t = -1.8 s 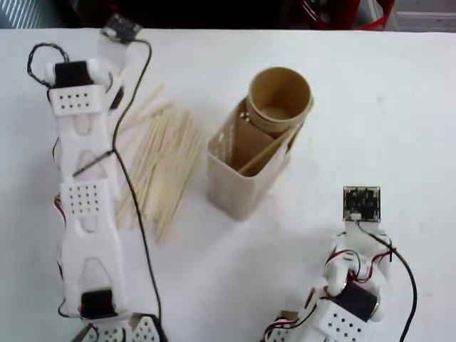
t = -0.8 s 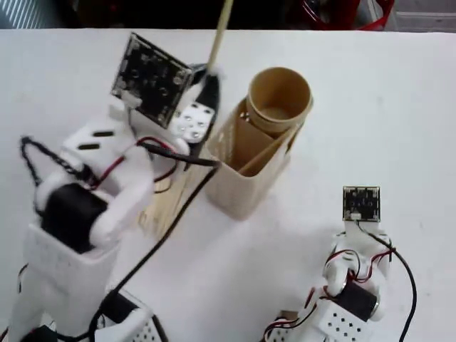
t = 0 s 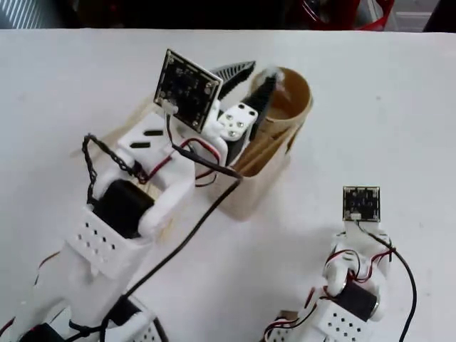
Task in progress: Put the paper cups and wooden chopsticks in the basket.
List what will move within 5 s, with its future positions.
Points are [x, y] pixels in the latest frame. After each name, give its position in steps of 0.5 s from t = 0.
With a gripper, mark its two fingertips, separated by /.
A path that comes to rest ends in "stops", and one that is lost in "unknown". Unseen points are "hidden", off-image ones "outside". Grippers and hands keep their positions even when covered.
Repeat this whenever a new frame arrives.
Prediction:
wooden chopstick: [124, 128] [124, 128] [124, 128] [124, 128] [124, 129] [124, 130] [123, 130] [118, 126] [112, 123] [180, 103] [247, 86]
left gripper: [255, 62]/[276, 72] [131, 58]/[155, 64] [98, 123]/[116, 134] [110, 128]/[125, 143] [116, 128]/[126, 139] [121, 128]/[128, 135] [124, 127]/[128, 132] [119, 123]/[123, 128] [114, 118]/[118, 123] [179, 97]/[186, 103] [244, 78]/[253, 84]

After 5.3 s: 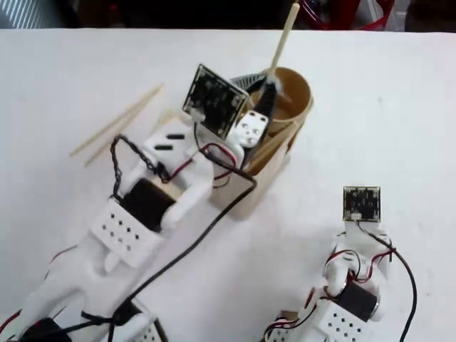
wooden chopstick: [268, 83] [261, 150] stops
wooden chopstick: [117, 120] [117, 120] [117, 120] [117, 120] [117, 120] [120, 123] [126, 130] [127, 123] [151, 100] [215, 81] [259, 105]
wooden chopstick: [123, 126] [123, 126] [123, 126] [123, 126] [123, 126] [125, 128] [129, 132] [130, 124] [154, 101] [219, 81] [262, 106]
left gripper: [266, 73]/[275, 78] [260, 83]/[275, 92] [138, 48]/[160, 52] [89, 96]/[106, 107] [102, 112]/[115, 126] [115, 121]/[125, 132] [126, 127]/[131, 131] [128, 120]/[132, 124] [147, 104]/[153, 108] [207, 91]/[216, 97] [257, 76]/[269, 84]

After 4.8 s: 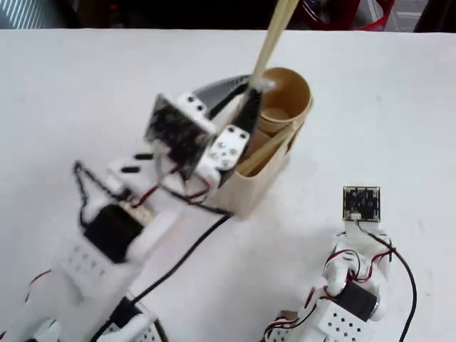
wooden chopstick: [255, 74] [264, 152] stops
wooden chopstick: [259, 74] [267, 154] stops
wooden chopstick: hidden hidden [152, 167] [152, 167] [152, 167] [150, 160] [151, 110] [231, 94] [251, 96] hidden [222, 161]
left gripper: [251, 76]/[261, 83] [266, 76]/[279, 86] [145, 77]/[162, 81] [151, 140]/[165, 146] [160, 145]/[172, 150] [164, 135]/[169, 138] [167, 75]/[175, 78] [243, 49]/[251, 54] [262, 52]/[270, 58] [253, 56]/[264, 63] [192, 76]/[203, 81]

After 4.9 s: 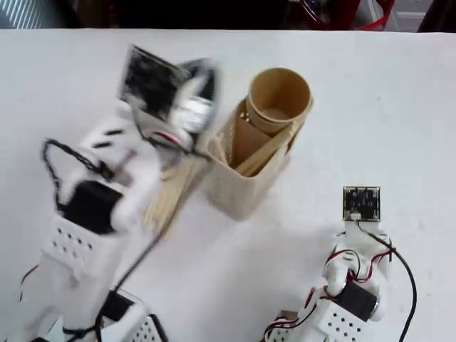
wooden chopstick: hidden [139, 170] [139, 170] [140, 167] [141, 143] [202, 82] [269, 73] hidden [219, 162] stops
left gripper: [205, 59]/[216, 64] [140, 142]/[152, 148] [140, 147]/[151, 152] [144, 147]/[149, 150] [145, 125]/[150, 128] [198, 78]/[206, 82] [275, 56]/[284, 62] [292, 61]/[304, 69] [206, 52]/[222, 56] [142, 140]/[156, 146] [146, 154]/[160, 160]

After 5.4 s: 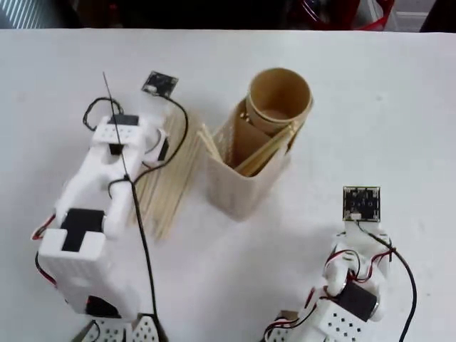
wooden chopstick: [153, 171] [152, 171] [151, 171] [153, 166] [167, 138] [182, 111] [213, 83] [274, 67] [274, 79] [246, 115] [232, 138]
left gripper: [145, 152]/[159, 158] [141, 151]/[155, 157] [140, 151]/[153, 156] [152, 151]/[160, 155] [165, 128]/[173, 132] [179, 105]/[187, 109] [210, 77]/[219, 82] [278, 51]/[286, 56] [282, 49]/[292, 56] [257, 46]/[270, 55] [178, 92]/[193, 98]

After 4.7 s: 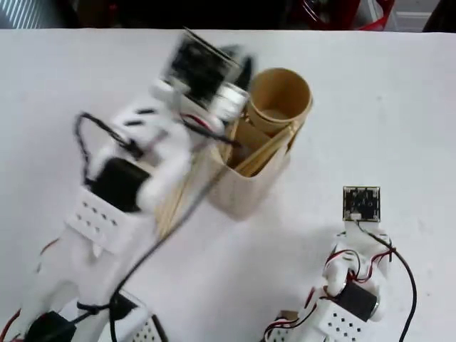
wooden chopstick: [140, 168] [140, 168] [140, 168] [140, 166] [133, 154] [136, 114] [223, 57] [217, 78] [211, 99] [211, 117] [215, 134]
left gripper: [238, 46]/[252, 56] [138, 123]/[153, 127] [137, 145]/[152, 150] [142, 145]/[148, 147] [134, 136]/[140, 138] [134, 108]/[141, 110] [217, 48]/[232, 57] [237, 38]/[253, 48] [257, 29]/[275, 40] [237, 48]/[255, 58] [190, 87]/[207, 94]

